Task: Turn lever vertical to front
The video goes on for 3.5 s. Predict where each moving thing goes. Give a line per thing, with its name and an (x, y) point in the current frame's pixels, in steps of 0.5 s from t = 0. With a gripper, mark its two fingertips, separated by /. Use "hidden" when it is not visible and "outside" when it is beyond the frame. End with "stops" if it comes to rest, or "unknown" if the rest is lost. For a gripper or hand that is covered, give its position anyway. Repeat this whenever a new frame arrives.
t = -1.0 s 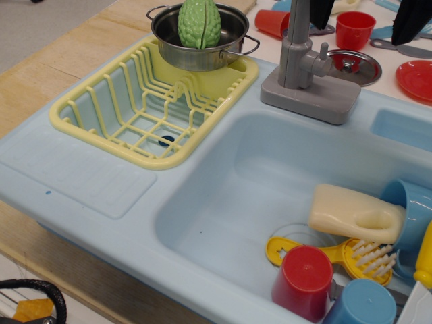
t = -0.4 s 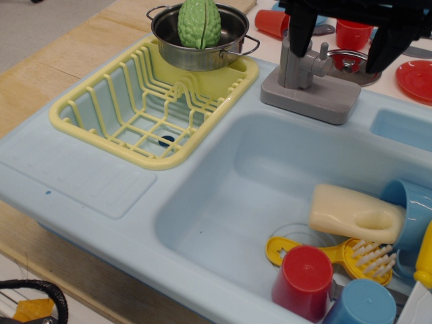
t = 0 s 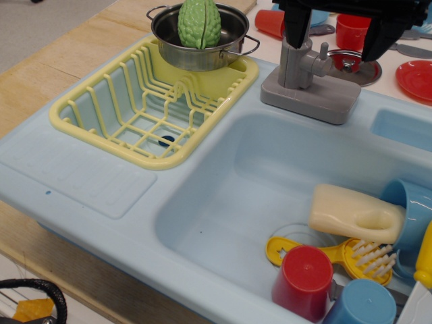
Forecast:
black robot gripper: (295, 47)/(367, 61) (304, 46)/(376, 57) (311, 48)/(381, 59) (310, 60)/(377, 71) (308, 72)/(355, 79) (315, 67)/(334, 70) (311, 76)/(325, 76) (290, 118)/(302, 119)

